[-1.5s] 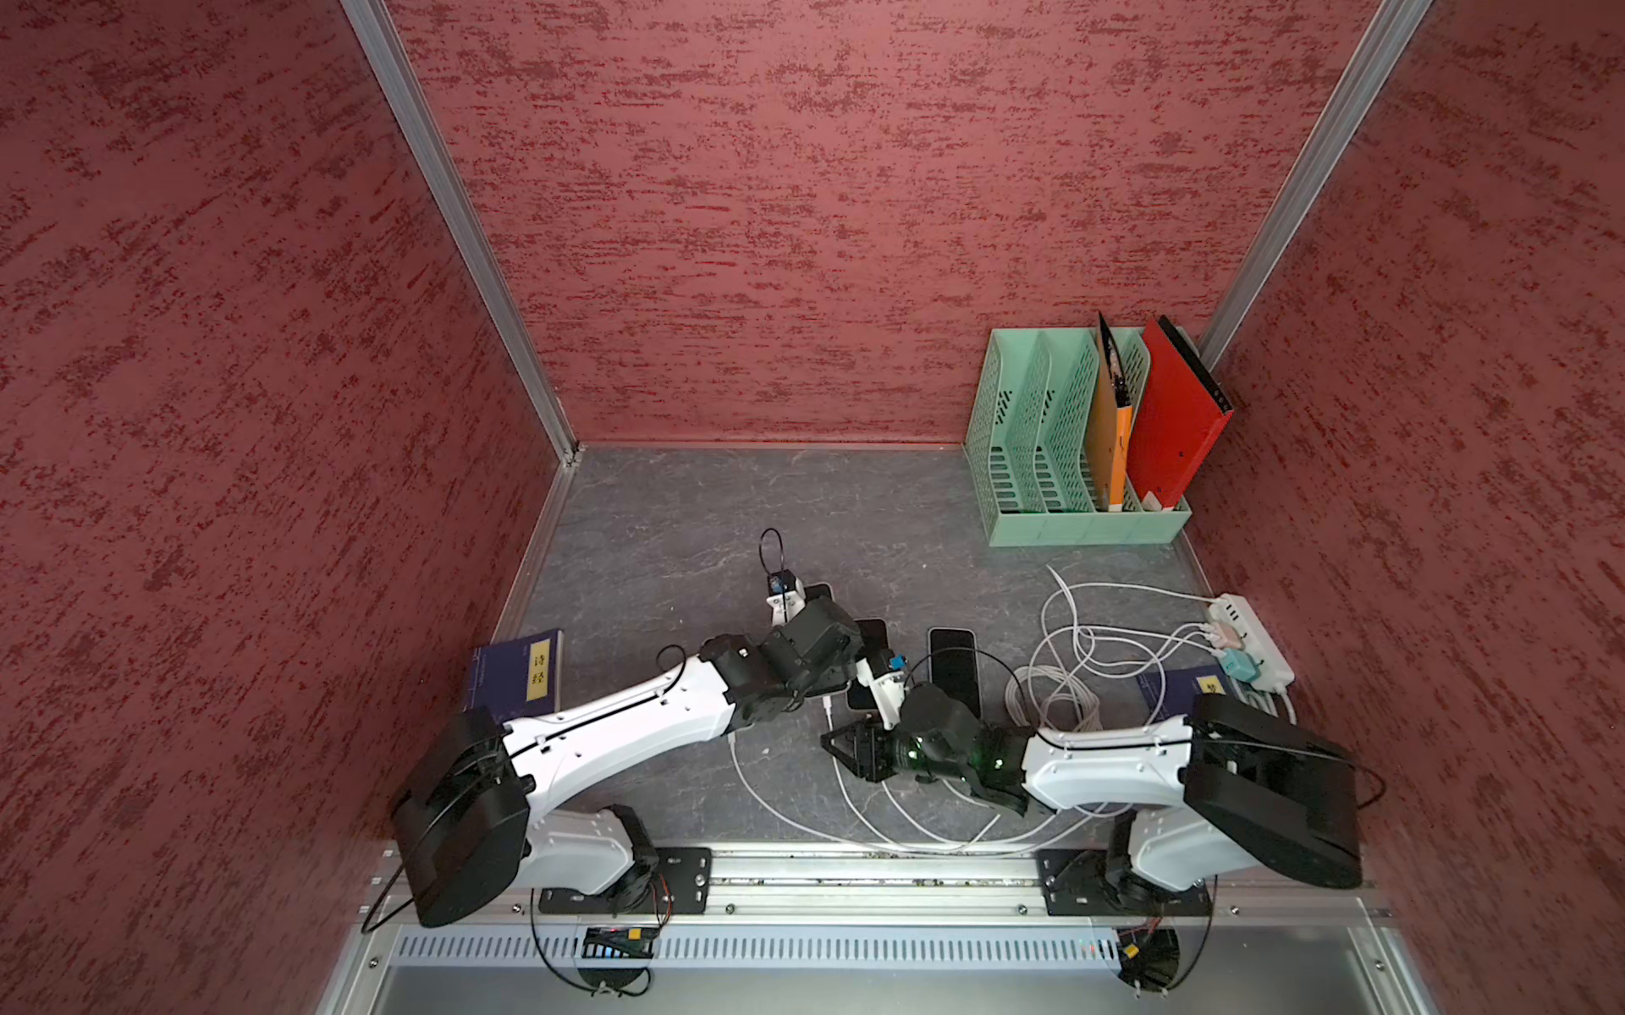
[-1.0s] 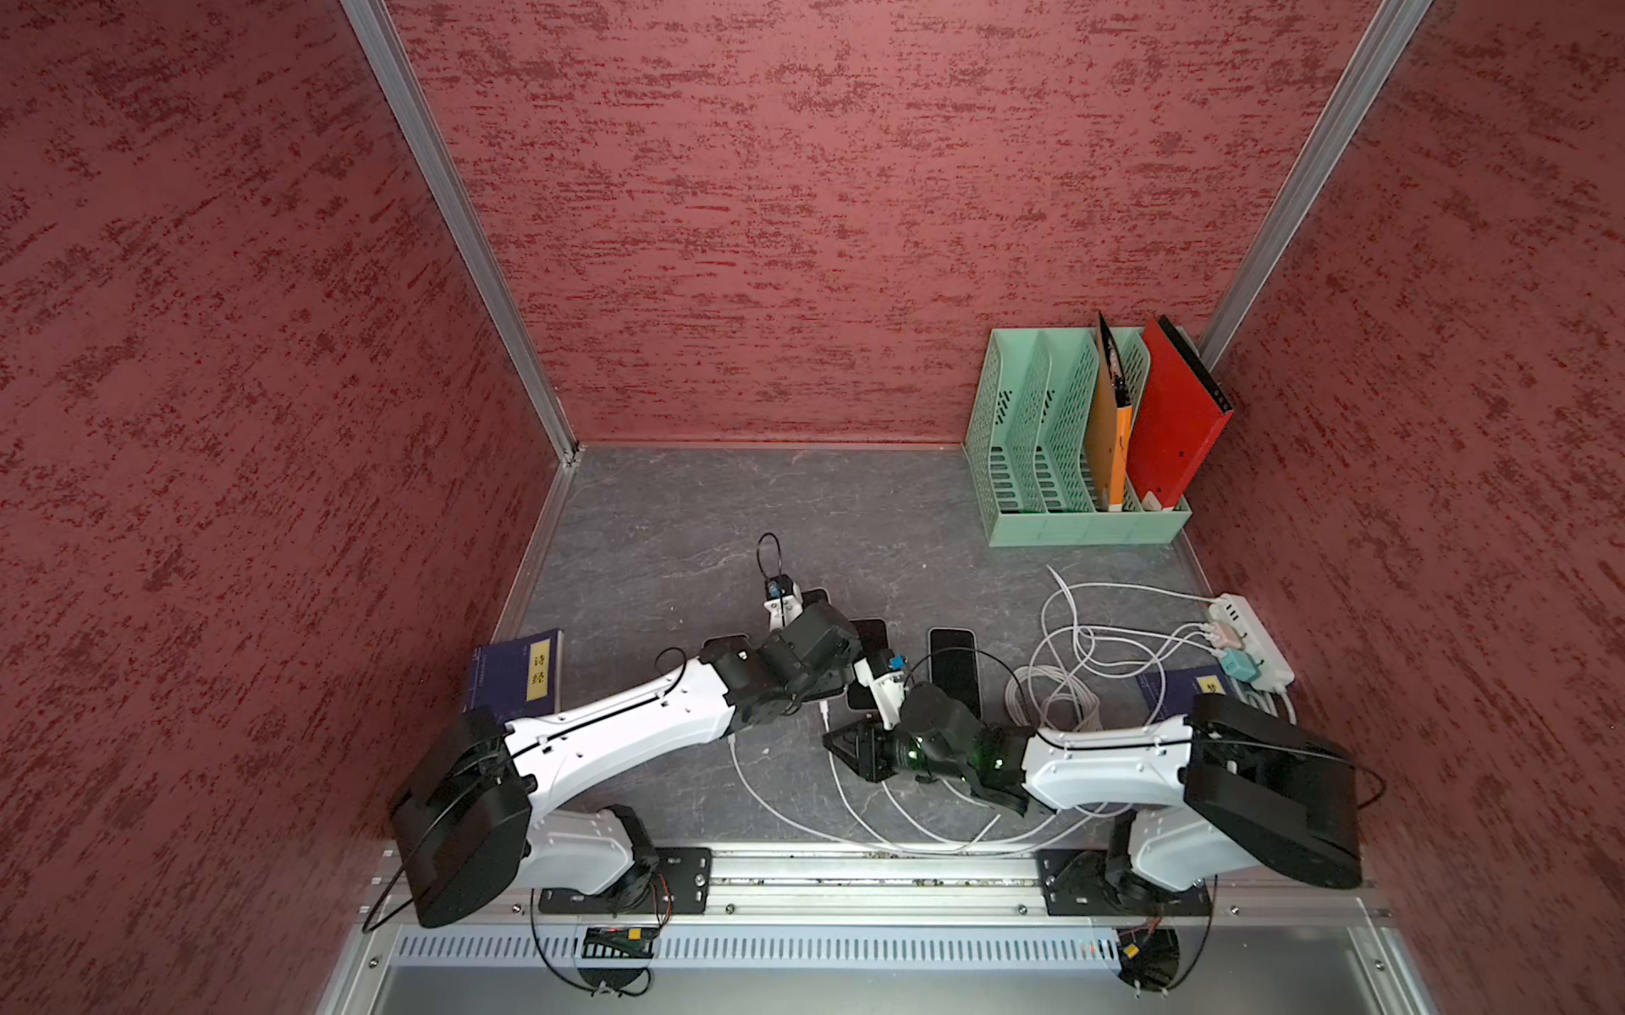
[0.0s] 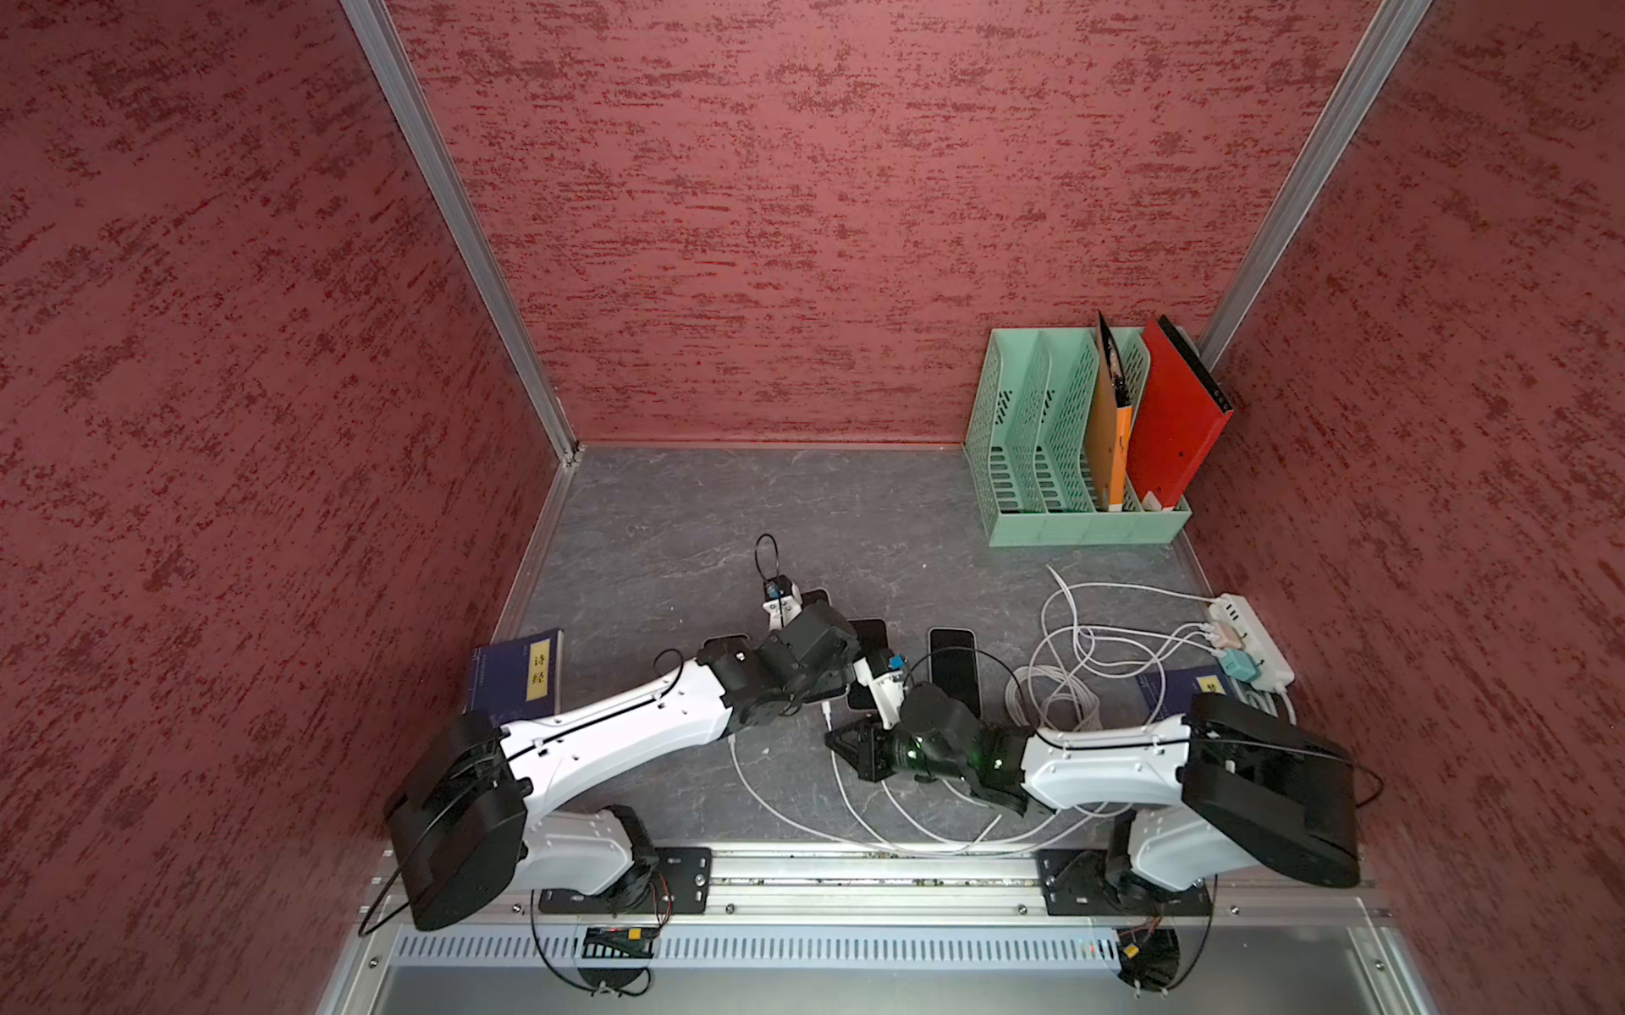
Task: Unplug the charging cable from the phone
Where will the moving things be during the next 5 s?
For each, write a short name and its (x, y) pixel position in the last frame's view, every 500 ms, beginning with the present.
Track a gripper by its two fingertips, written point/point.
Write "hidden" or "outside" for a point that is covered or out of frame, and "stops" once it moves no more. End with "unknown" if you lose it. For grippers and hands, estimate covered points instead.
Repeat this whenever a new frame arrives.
black phone: (815, 645) (807, 632) (800, 619) (791, 619) (773, 660) (780, 660) (795, 654) (798, 661) (802, 671) stops
robot's left gripper: (793, 663)/(843, 650) (784, 653)/(833, 638) (777, 639)/(826, 621) (770, 636)/(818, 617) (748, 678)/(796, 660) (753, 682)/(801, 666) (772, 661)/(820, 648) (765, 674)/(813, 666) (775, 683)/(823, 677) (778, 692)/(827, 685) (770, 674)/(833, 664)
robot's right gripper: (825, 740)/(829, 739) (819, 733)/(820, 732) (813, 731)/(815, 730) (823, 741)/(825, 740) (815, 733)/(817, 732) (806, 741)/(841, 731) (833, 732)/(876, 719) (857, 728)/(900, 719) stops

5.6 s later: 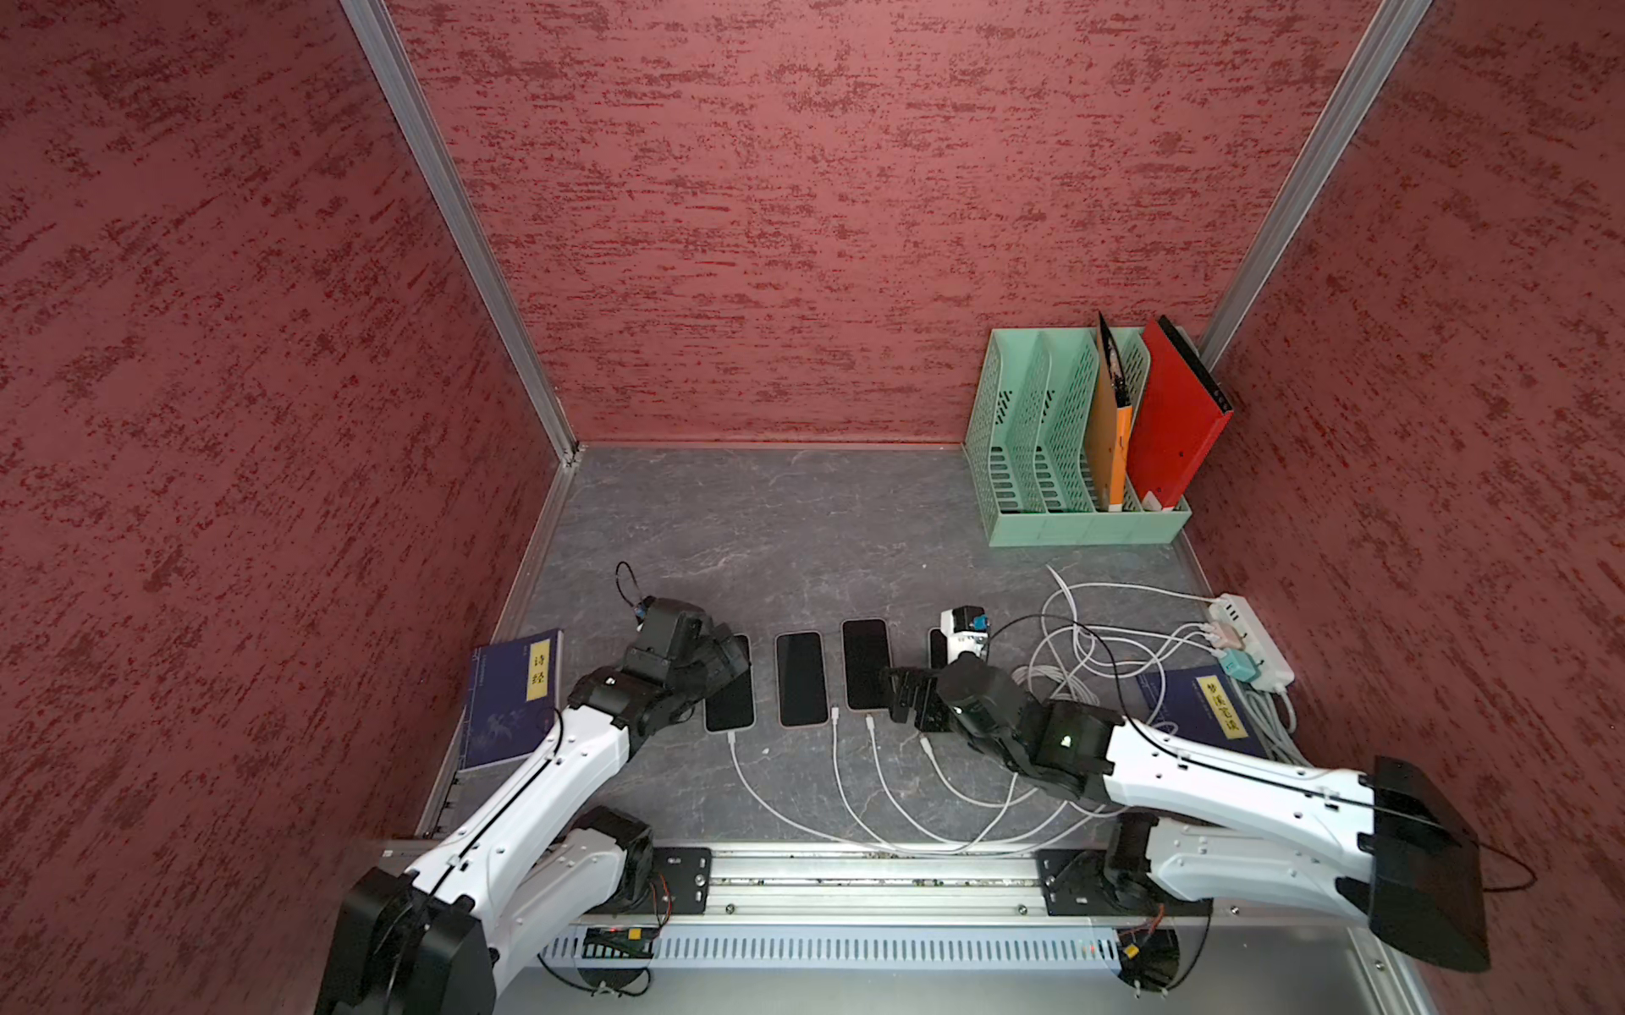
black phone with pale rim: (729, 683) (729, 683) (729, 683) (729, 683) (729, 683) (730, 683) (732, 684) (738, 673) (744, 652) stops
robot's left gripper: (691, 685)/(743, 648) (713, 686)/(777, 672) (706, 686)/(770, 673) (695, 696)/(758, 678) (698, 705)/(759, 688) (707, 701)/(757, 688) (708, 700)/(757, 688) (718, 691)/(767, 677) (726, 679)/(773, 661) (726, 670)/(772, 651) (724, 668)/(770, 648)
robot's right gripper: (882, 676)/(940, 678) (885, 686)/(943, 687) (874, 691)/(930, 690) (871, 690)/(926, 689) (872, 690)/(926, 688) (873, 695)/(925, 693) (868, 701)/(918, 697) (774, 721)/(832, 699) (733, 744)/(779, 715) (745, 747)/(773, 728) (751, 742)/(770, 730)

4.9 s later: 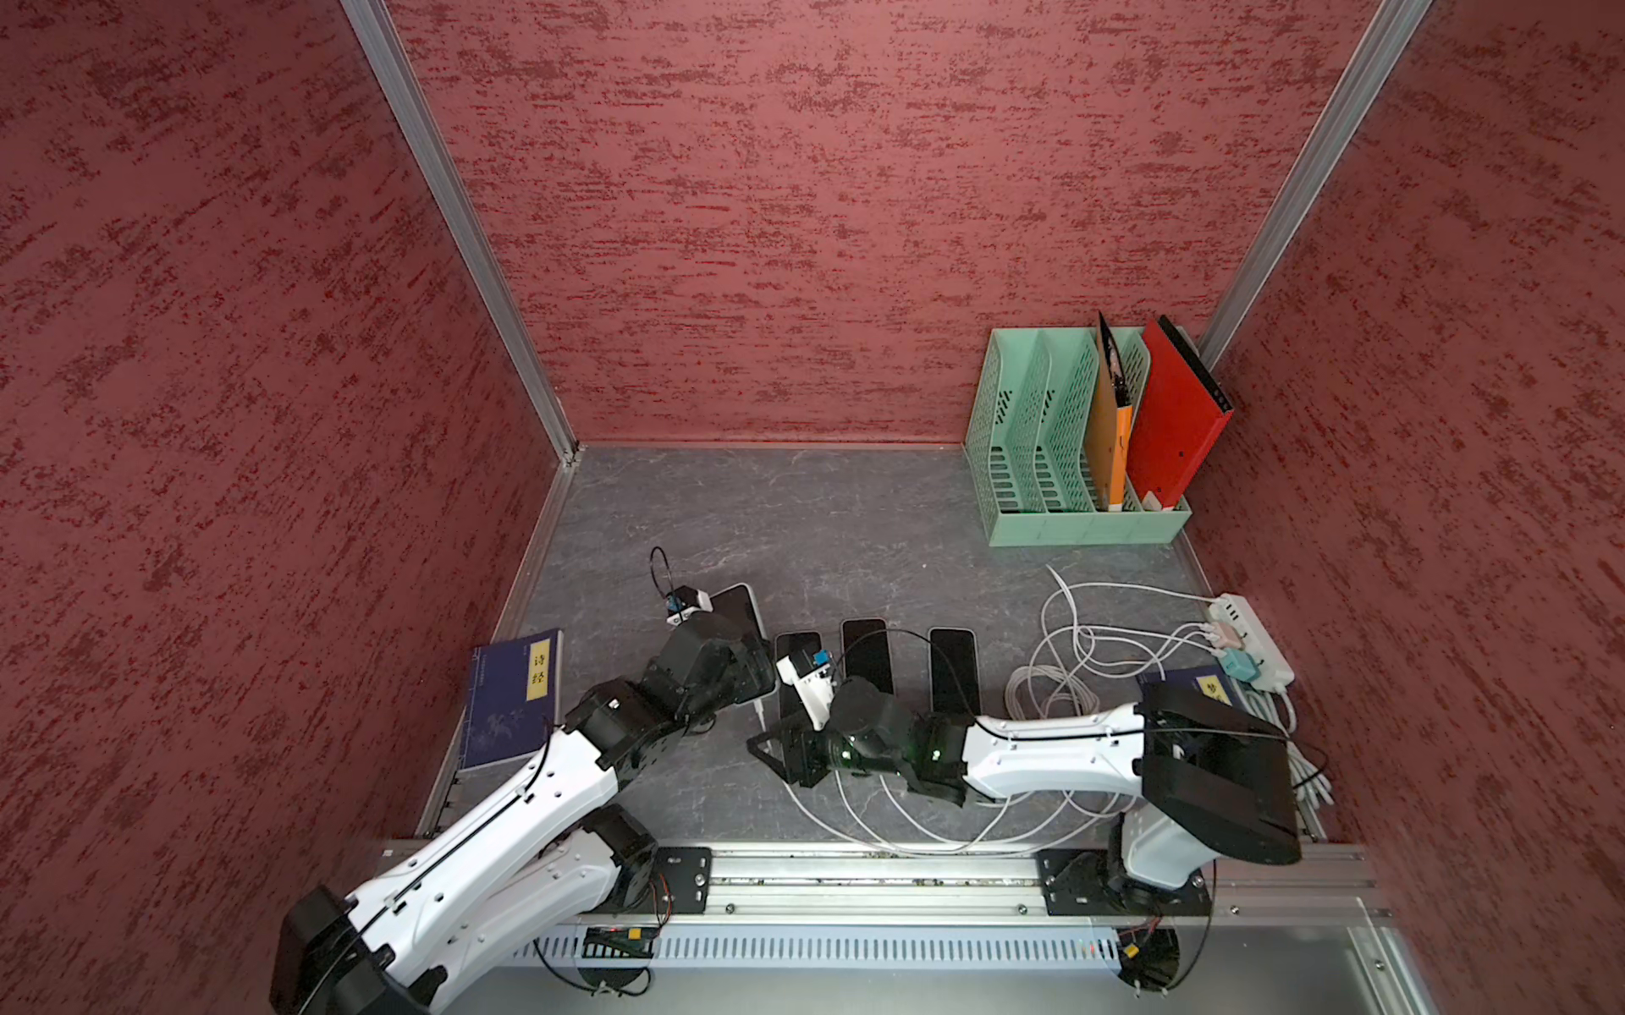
black phone with pale rim: (741, 642) (739, 645) (737, 644) (735, 643) (728, 641) (712, 633) (705, 633) (709, 658) (712, 685) stops
robot's left gripper: (724, 668)/(770, 649) (722, 671)/(768, 652) (723, 673)/(769, 653) (722, 673)/(768, 653) (714, 667)/(759, 645) (698, 664)/(743, 641) (688, 655)/(732, 632) (694, 687)/(741, 662) (688, 712)/(737, 690) stops
robot's right gripper: (749, 744)/(771, 730) (755, 739)/(768, 732) (758, 740)/(767, 735) (760, 740)/(763, 738) (756, 736)/(758, 735) (748, 734)/(750, 733) (758, 751)/(760, 750) (746, 753)/(773, 736) (796, 719)/(839, 699) (881, 692)/(931, 688) (911, 681)/(962, 682)

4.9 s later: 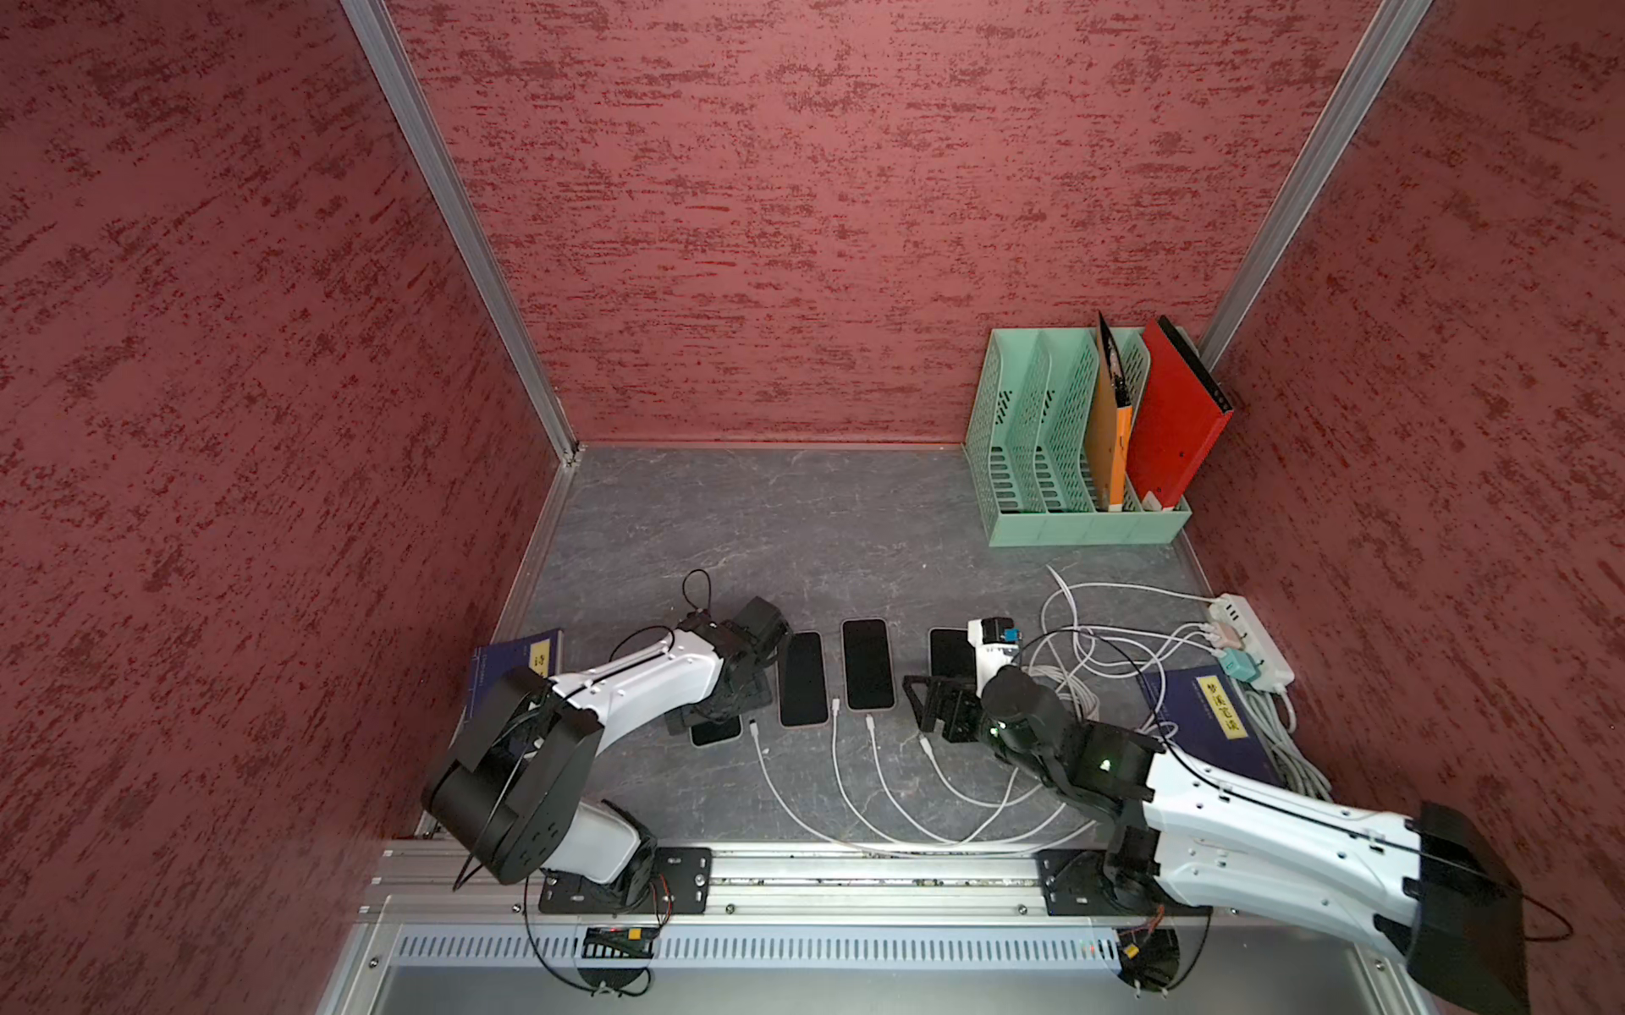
robot's left gripper: (682, 715)/(744, 696) (685, 654)/(751, 632) (607, 570)/(676, 541) (547, 600)/(610, 566) (540, 577)/(600, 546) (616, 563)/(676, 551) (631, 571)/(691, 565) stops
robot's right gripper: (905, 682)/(956, 682) (948, 651)/(1002, 663) (1034, 602)/(1094, 632) (1110, 577)/(1173, 616) (1063, 576)/(1125, 592) (1045, 561)/(1105, 569) stops

